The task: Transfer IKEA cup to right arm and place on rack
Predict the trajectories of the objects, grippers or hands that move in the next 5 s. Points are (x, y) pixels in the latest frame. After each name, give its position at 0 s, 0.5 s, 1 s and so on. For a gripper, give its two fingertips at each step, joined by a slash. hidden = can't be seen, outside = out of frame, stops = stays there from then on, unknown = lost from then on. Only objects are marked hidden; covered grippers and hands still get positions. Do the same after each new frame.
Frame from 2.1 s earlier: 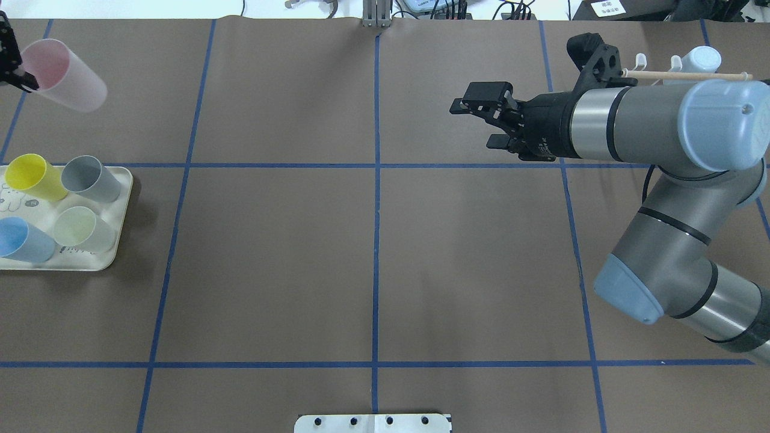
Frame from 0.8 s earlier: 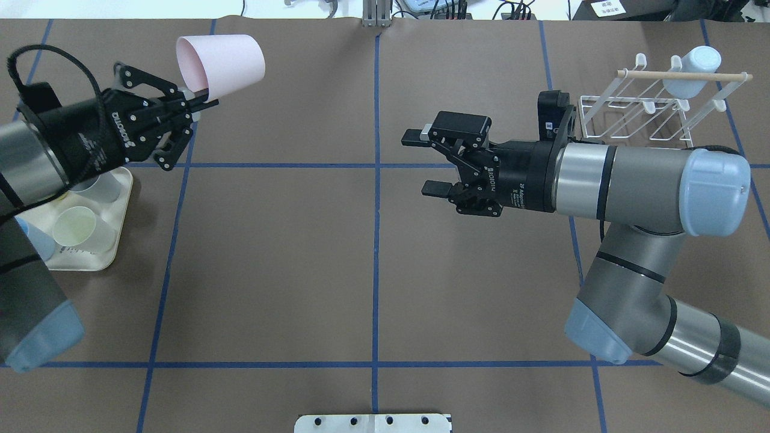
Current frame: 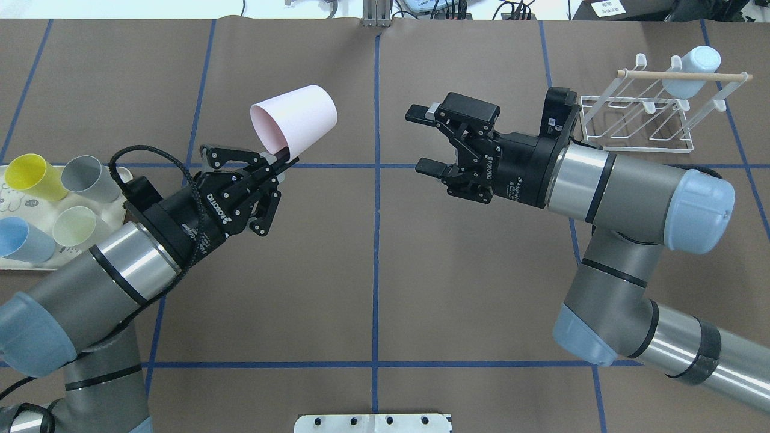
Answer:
pink cup: (294, 120) (312, 134) (330, 148) (349, 161) (354, 166) (358, 170) (362, 172) (363, 173) (369, 166) (398, 128) (436, 92)
robot's left gripper: (304, 157)/(303, 156) (324, 170)/(323, 169) (336, 177)/(336, 176) (346, 189)/(346, 188) (351, 195)/(350, 194) (355, 197)/(355, 196) (359, 199)/(359, 198) (360, 198)/(359, 195) (360, 212)/(351, 177) (355, 220)/(342, 172) (341, 207)/(338, 166)
robot's right gripper: (408, 112)/(416, 161) (399, 116)/(407, 163) (381, 119)/(390, 167) (378, 120)/(387, 168) (369, 123)/(379, 171) (366, 124)/(375, 171) (364, 123)/(374, 170) (361, 130)/(369, 164) (365, 127)/(372, 159) (390, 90)/(398, 122) (434, 52)/(448, 77)

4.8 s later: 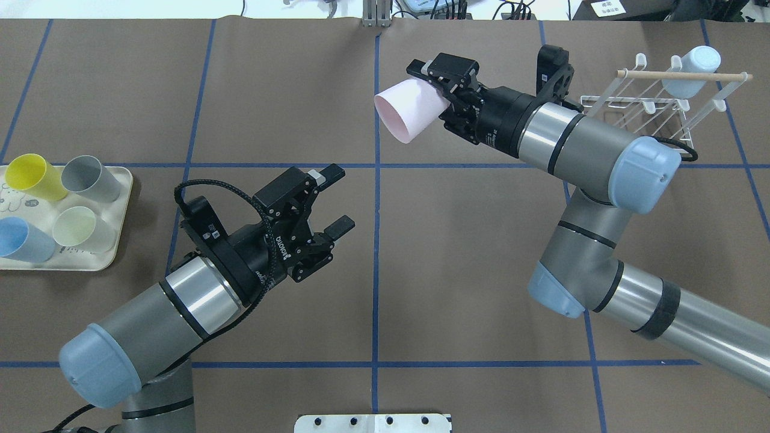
pink cup: (413, 108) (461, 74) (515, 46) (570, 19) (620, 1) (663, 2) (674, 15) (671, 32) (675, 41) (680, 49) (682, 52)
robot's left gripper: (350, 216)/(341, 170) (312, 193)/(313, 155) (251, 147)/(269, 105) (159, 102)/(189, 59) (80, 87)/(119, 51) (27, 92)/(73, 64) (18, 95)/(65, 69) stops
robot's right gripper: (414, 65)/(425, 94) (457, 38)/(475, 60) (504, 0)/(528, 19) outside outside outside outside (658, 8)/(693, 6) (659, 21)/(694, 18) (666, 27)/(701, 25) (667, 31)/(702, 29)

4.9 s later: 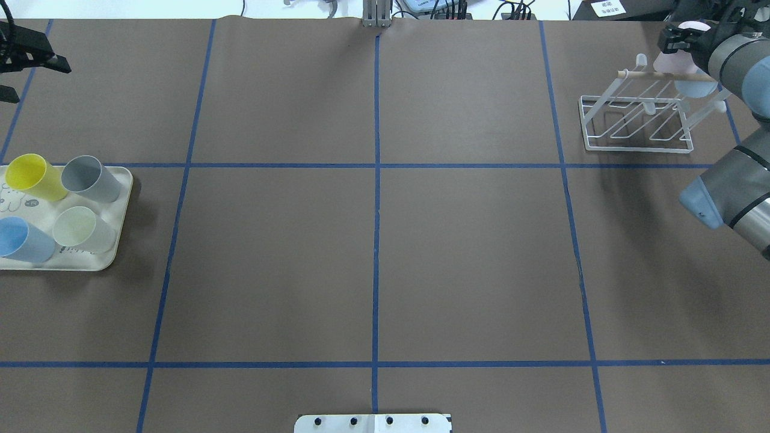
pink cup: (682, 52) (681, 53) (668, 68) stops
robot's left gripper: (18, 95)/(66, 68) (18, 94)/(66, 67) (21, 96)/(67, 68) (16, 100)/(65, 75) outside/(30, 88) outside outside outside outside/(16, 151) outside/(29, 162) outside/(34, 173)
robot's right gripper: (667, 31)/(702, 28) (663, 32)/(705, 29) (659, 31)/(710, 26) (661, 9)/(711, 5) outside outside/(641, 13) (544, 7)/(575, 45) (516, 28)/(544, 70) (511, 36)/(539, 77) stops

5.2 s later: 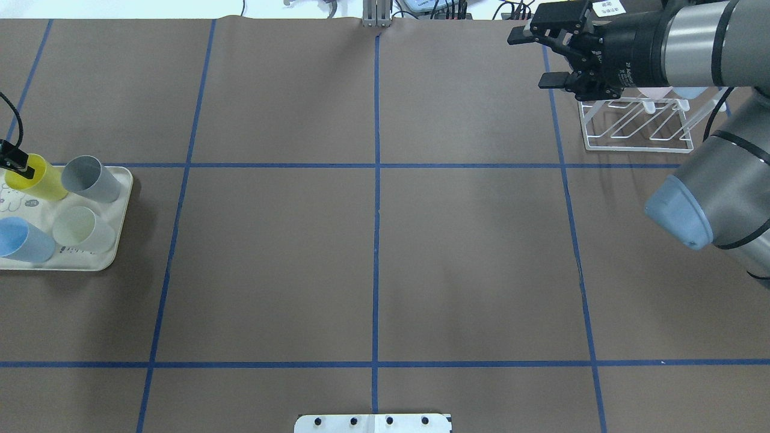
yellow cup: (35, 177) (34, 176) (25, 169) (22, 143) (19, 118) (16, 92) (117, 72) (182, 59) (219, 57) (241, 76) (267, 105)
robot's left gripper: outside/(33, 175) (9, 180)/(26, 179) (1, 171)/(2, 171) outside outside (16, 95)/(18, 94) (101, 92)/(102, 91) (167, 80)/(167, 79) (212, 84)/(212, 82) (241, 105)/(241, 103) (270, 140)/(269, 139)
robot's right gripper: (511, 40)/(539, 80) (511, 40)/(539, 80) (512, 40)/(540, 80) (513, 42)/(541, 82) (512, 42)/(540, 83) (482, 76)/(510, 116) (434, 121)/(458, 162) (394, 130)/(416, 175) (379, 120)/(401, 169) (367, 112)/(389, 162) (357, 107)/(378, 159)

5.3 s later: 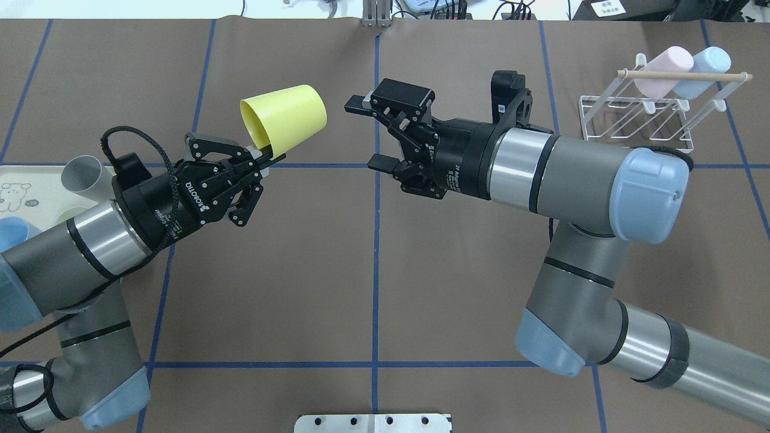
yellow cup: (284, 120) (299, 132) (314, 143) (330, 154) (338, 161) (342, 164) (343, 166) (345, 162) (348, 158) (366, 143) (417, 104)
robot's left gripper: (286, 151)/(285, 149) (307, 164)/(307, 163) (317, 171)/(316, 169) (327, 182)/(326, 180) (335, 188)/(334, 186) (340, 190)/(339, 189) (341, 193)/(340, 191) (341, 194)/(341, 192) (343, 205)/(332, 176) (339, 219)/(316, 165) (333, 214)/(312, 161)
robot's right gripper: (348, 105)/(369, 158) (341, 106)/(361, 159) (340, 109)/(360, 162) (339, 111)/(360, 164) (338, 114)/(358, 166) (337, 114)/(358, 166) (337, 117)/(357, 168) (336, 121)/(354, 167) (337, 124)/(352, 161) (353, 102)/(367, 139) (397, 45)/(410, 83)

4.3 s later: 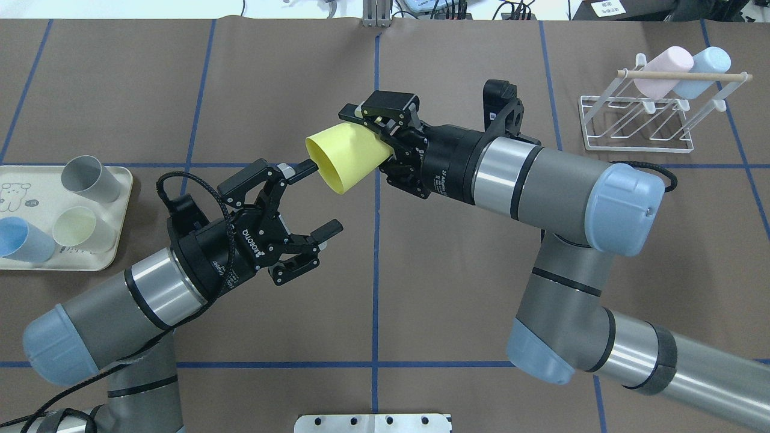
yellow cup: (350, 155) (401, 116) (451, 77) (501, 38) (550, 26) (599, 17) (631, 14) (638, 26) (642, 39) (635, 59) (629, 72)
robot's left gripper: (340, 220)/(317, 165) (335, 216)/(312, 162) (323, 202)/(305, 152) (292, 167)/(296, 122) (226, 121)/(245, 75) (158, 98)/(184, 54) (147, 98)/(173, 55) stops
robot's right gripper: (344, 112)/(359, 149) (380, 66)/(393, 103) (440, 15)/(455, 50) outside/(518, 25) outside/(590, 1) outside outside (634, 4)/(671, 6) (634, 23)/(669, 24) (630, 28)/(666, 30) (617, 32)/(666, 34)

